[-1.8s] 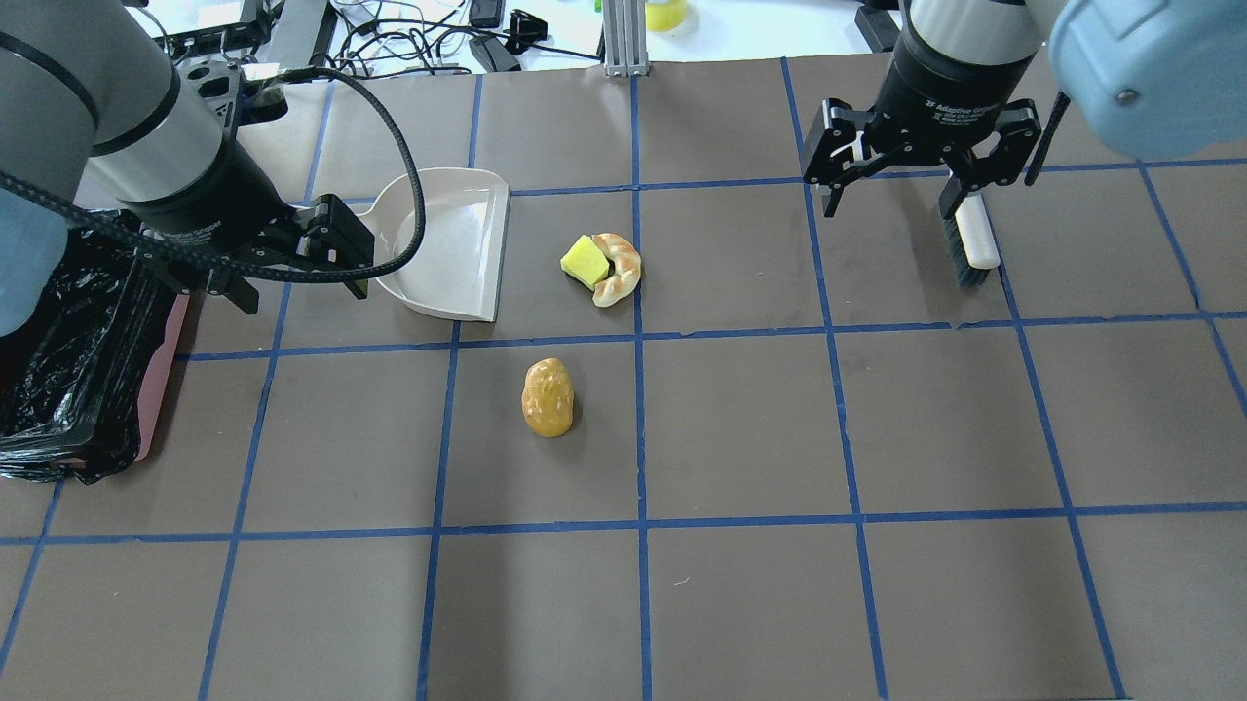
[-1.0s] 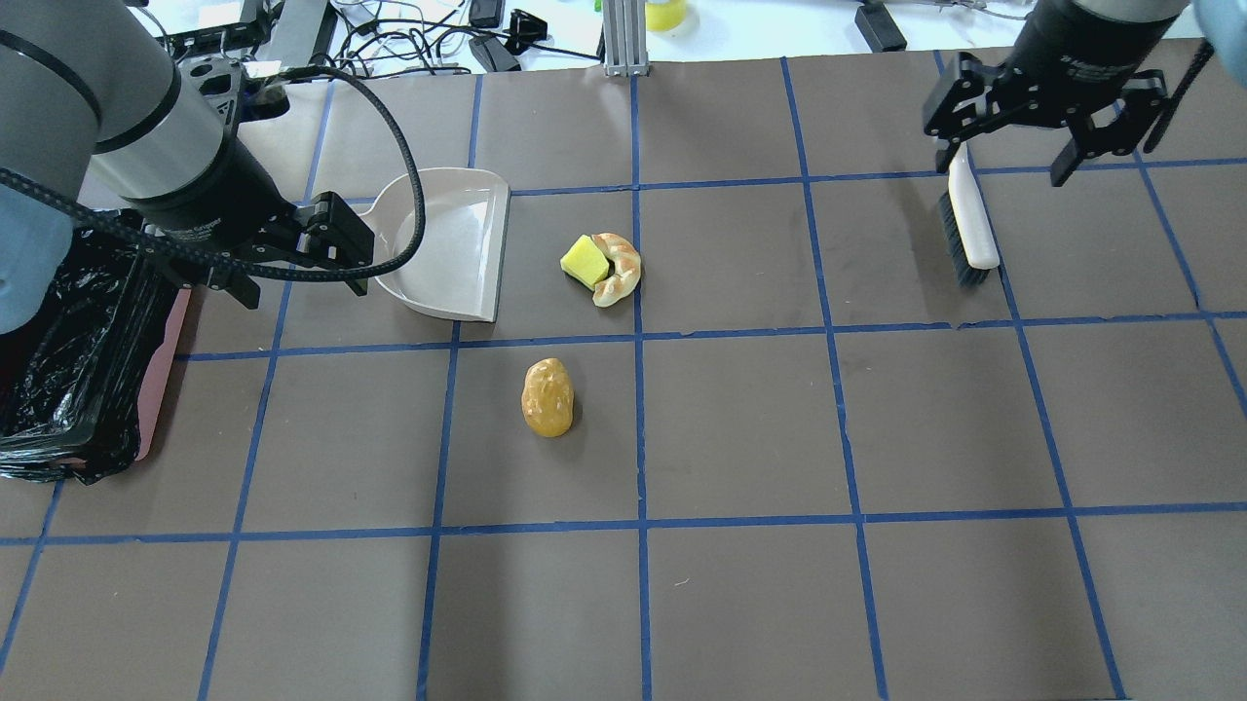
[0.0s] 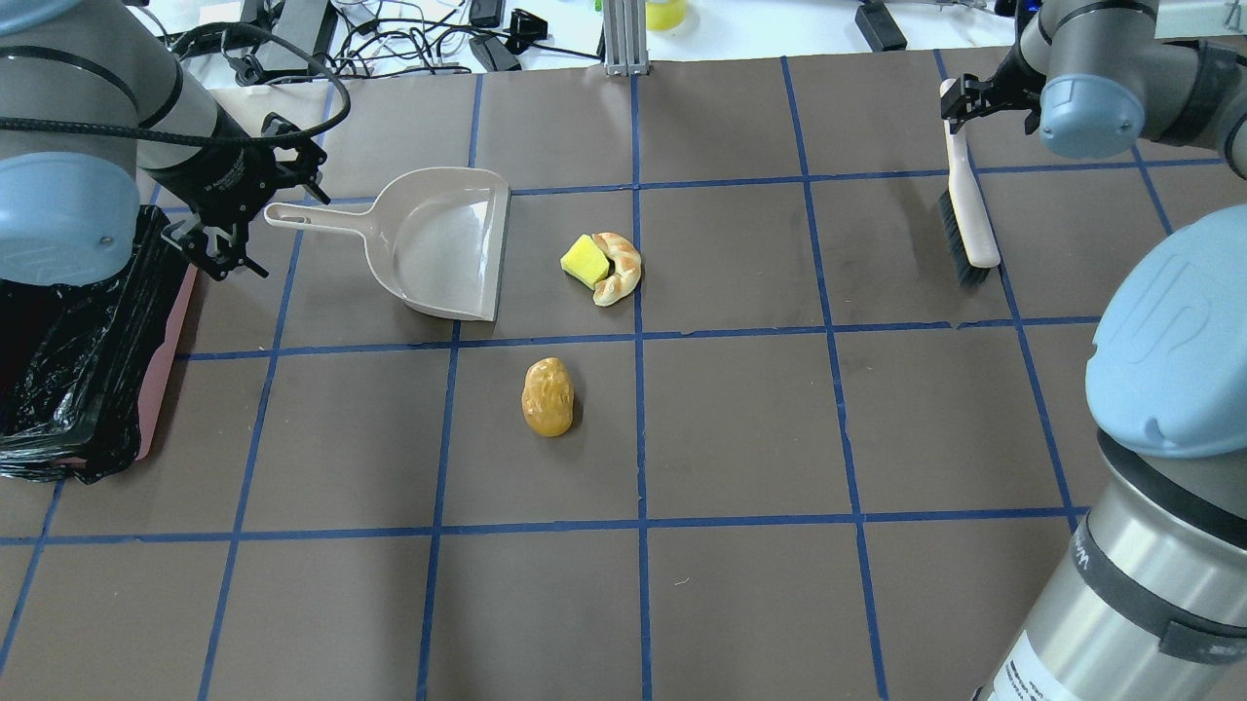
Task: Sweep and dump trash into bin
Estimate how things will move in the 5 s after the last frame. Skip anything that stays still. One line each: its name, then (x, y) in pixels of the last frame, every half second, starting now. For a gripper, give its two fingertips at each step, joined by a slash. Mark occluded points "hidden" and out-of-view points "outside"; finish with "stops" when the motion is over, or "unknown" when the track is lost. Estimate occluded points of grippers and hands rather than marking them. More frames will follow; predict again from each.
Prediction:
white hand brush with black bristles: (968, 195) (968, 195) (968, 195) (954, 194) (904, 189) (853, 184) (774, 195) (700, 212) (651, 229) (597, 234) (541, 230)
yellow sponge piece: (585, 259) (585, 259) (585, 259) (585, 259) (585, 259) (585, 259) (585, 259) (585, 259) (572, 253) (536, 239) (493, 219)
croissant: (618, 269) (618, 269) (618, 269) (618, 269) (618, 269) (618, 269) (618, 269) (618, 269) (601, 265) (558, 253) (507, 237)
robot's left gripper: (267, 272)/(323, 207) (297, 301)/(331, 238) (294, 264)/(320, 206) (306, 261)/(326, 205) (313, 254)/(331, 198) (319, 243)/(329, 211) (315, 233)/(323, 212) (324, 229)/(330, 208) stops
robot's right gripper: (956, 129)/(1025, 130) (942, 134)/(1008, 134) (939, 128)/(990, 130) (942, 130)/(964, 131) (937, 121)/(955, 122) (851, 111)/(869, 112) (760, 125)/(778, 128) (714, 143)/(731, 148) (670, 163)/(687, 169) (634, 162)/(650, 170) (577, 159)/(592, 168)

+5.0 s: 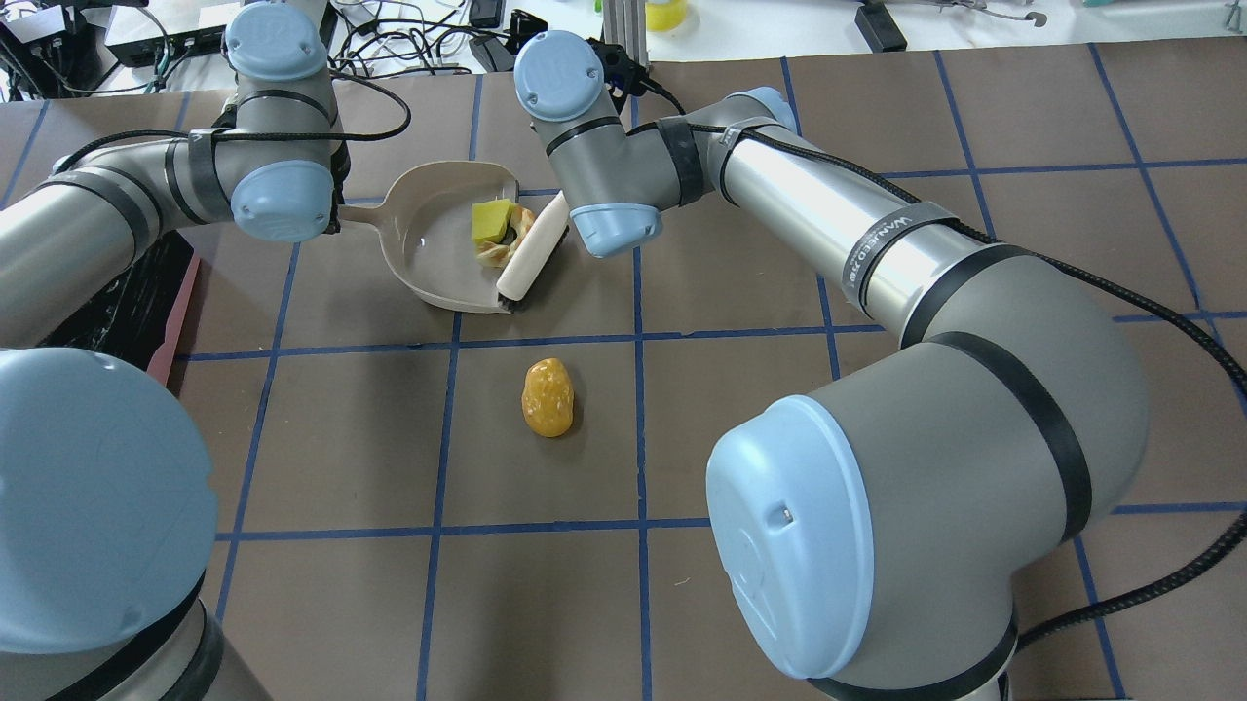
beige dustpan: (431, 236) (431, 236) (431, 236) (440, 231) (446, 234) (427, 261) (394, 304) (395, 336) (414, 334) (426, 334) (429, 346)
white hand brush with black bristles: (544, 230) (513, 233) (517, 236) (600, 276) (659, 339) (656, 373) (629, 386) (619, 392) (608, 396) (590, 391) (563, 372)
yellow sponge piece: (493, 220) (488, 214) (487, 210) (497, 206) (502, 209) (483, 236) (455, 279) (460, 310) (476, 306) (487, 306) (488, 316)
croissant: (509, 238) (497, 235) (491, 234) (502, 230) (509, 233) (490, 260) (459, 305) (463, 338) (482, 334) (494, 333) (493, 343)
yellow-brown potato: (548, 397) (548, 397) (548, 397) (548, 397) (548, 397) (548, 397) (548, 397) (548, 397) (548, 397) (542, 392) (526, 378)
robot's left gripper: (333, 231)/(336, 210) (334, 230)/(337, 210) (335, 231)/(338, 210) (337, 229)/(340, 208) (359, 227)/(362, 206) (320, 257)/(325, 237) (285, 296)/(292, 275) (289, 333)/(297, 311) (313, 319)/(318, 296) (325, 335)/(330, 312) (326, 342)/(332, 319)
robot's right gripper: (582, 159)/(597, 168) (528, 161)/(544, 171) (553, 159)/(570, 167) (638, 185)/(655, 192) (712, 261)/(731, 269) (702, 282)/(720, 292) (678, 295)/(696, 305) (672, 300)/(689, 310) (659, 310)/(675, 320) (649, 309)/(666, 319) (613, 284)/(630, 294)

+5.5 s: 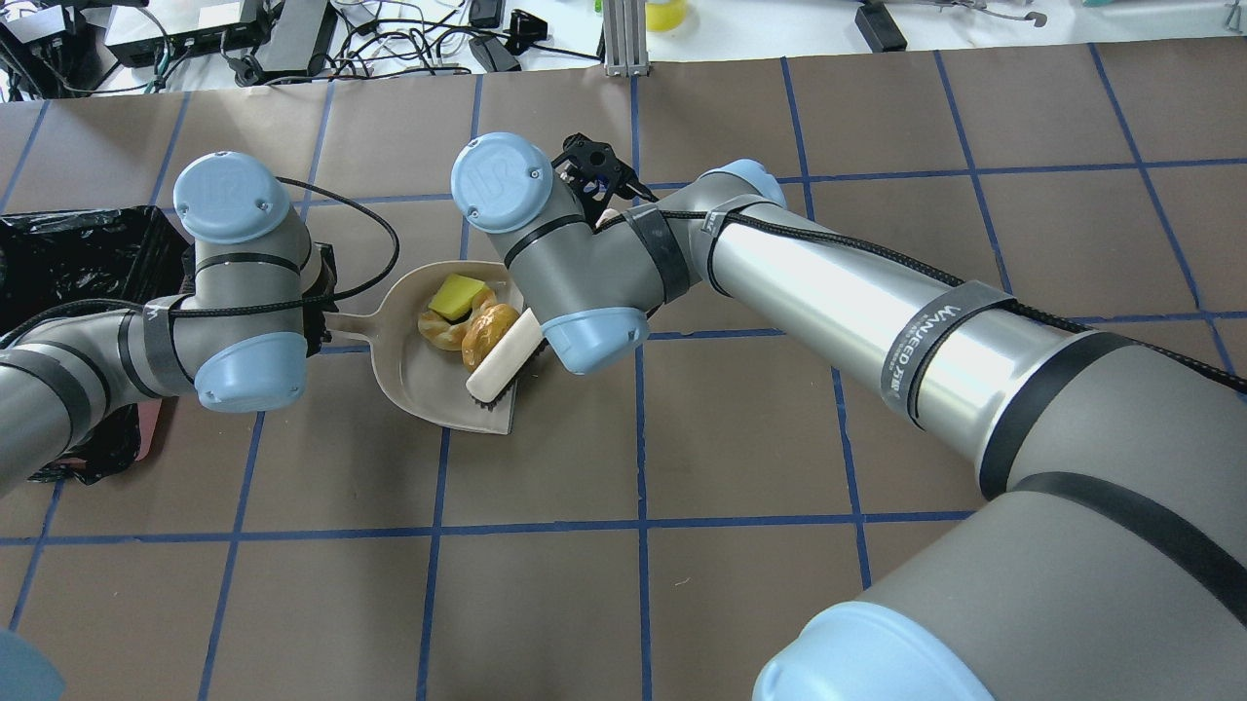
beige dustpan: (429, 345) (429, 345) (430, 344) (444, 328) (437, 289) (272, 293) (88, 307) (46, 306) (12, 304) (8, 289) (14, 273)
white hand brush with black bristles: (524, 335) (514, 339) (514, 340) (644, 298) (791, 252) (888, 227) (974, 206) stops
yellow sponge piece: (456, 298) (454, 297) (453, 295) (466, 282) (460, 248) (305, 243) (132, 247) hidden hidden hidden (9, 252)
croissant: (456, 325) (452, 325) (449, 324) (466, 311) (460, 277) (298, 276) (117, 284) hidden hidden hidden hidden
yellow-brown potato: (489, 337) (448, 348) (410, 357) (423, 344) (416, 310) (237, 308) (38, 315) hidden hidden hidden hidden
robot's left gripper: (326, 340)/(331, 317) (326, 338)/(331, 315) (326, 337)/(332, 314) (336, 337)/(341, 314) (332, 300)/(337, 276) (179, 249)/(188, 224) outside outside outside outside outside
robot's right gripper: (581, 255)/(596, 266) (536, 261)/(550, 273) (563, 252)/(580, 261) (666, 212)/(684, 218) (804, 178)/(826, 180) (900, 151)/(921, 151) (948, 139)/(967, 138) (943, 128)/(962, 127) (937, 135)/(955, 135) (940, 144)/(958, 143) (936, 144)/(967, 143)

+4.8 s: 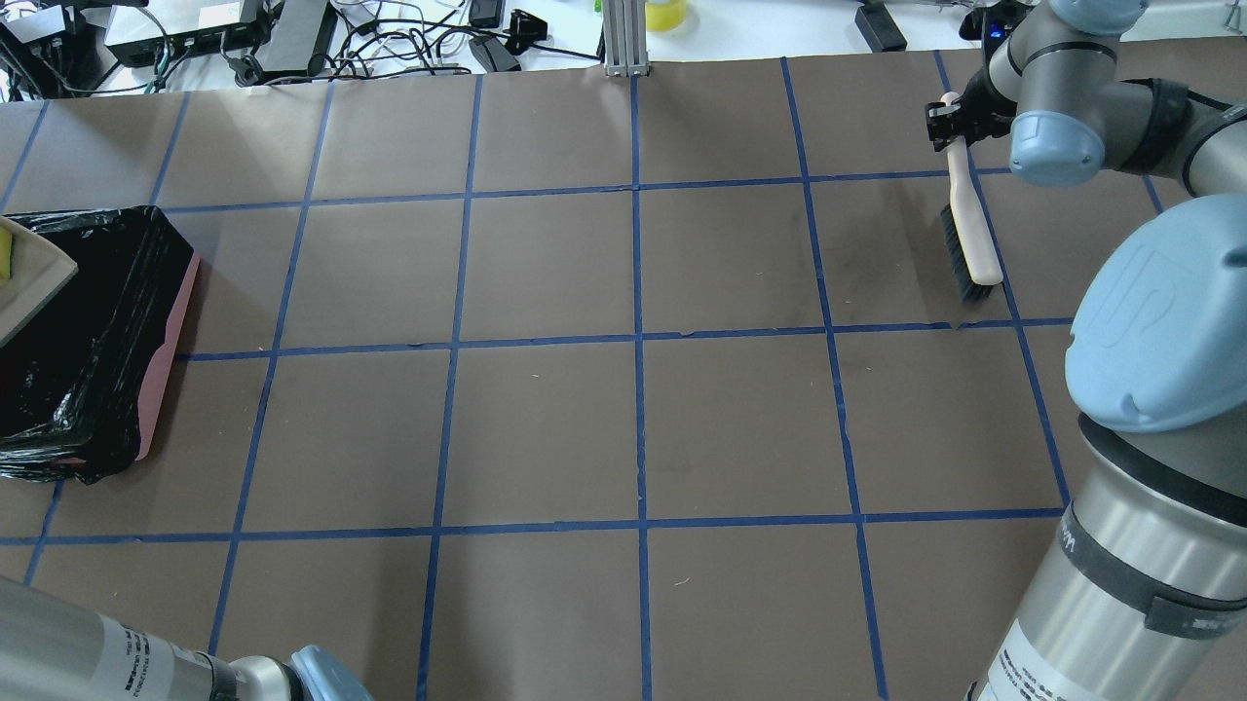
beige dustpan: (12, 276) (19, 268) (15, 247) (8, 221) (46, 223) (86, 227) (152, 226) (301, 215) (376, 235) (420, 249) (427, 240)
yellow sponge piece: (2, 253) (21, 250) (30, 247) (100, 329) stops
robot's left gripper: outside outside outside outside outside outside (25, 173)/(42, 149) (191, 194)/(200, 170) (293, 222)/(301, 201) (325, 235)/(333, 215) (333, 229)/(340, 210)
robot's right gripper: (940, 145)/(960, 144) (930, 140)/(981, 139) (932, 109)/(997, 106) (873, 100)/(954, 90) (829, 112)/(926, 96) (857, 158)/(959, 140) (864, 175)/(966, 157) (861, 187)/(962, 170) stops

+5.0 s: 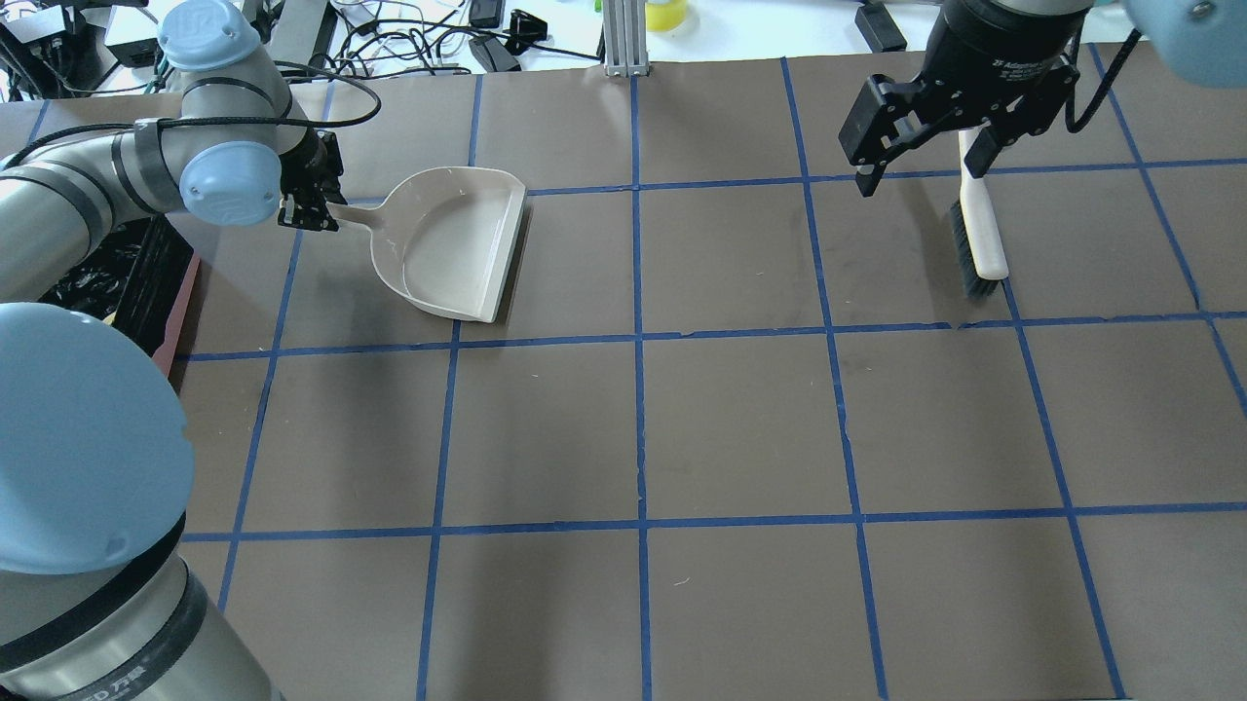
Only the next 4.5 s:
robot's left gripper: (333, 230)/(340, 210) (335, 229)/(342, 210) (333, 232)/(340, 212) (312, 231)/(323, 196) (305, 219)/(334, 167) (286, 204)/(347, 157) (287, 212)/(367, 187) (253, 214)/(346, 203) (228, 224)/(328, 213) (267, 227)/(366, 219)

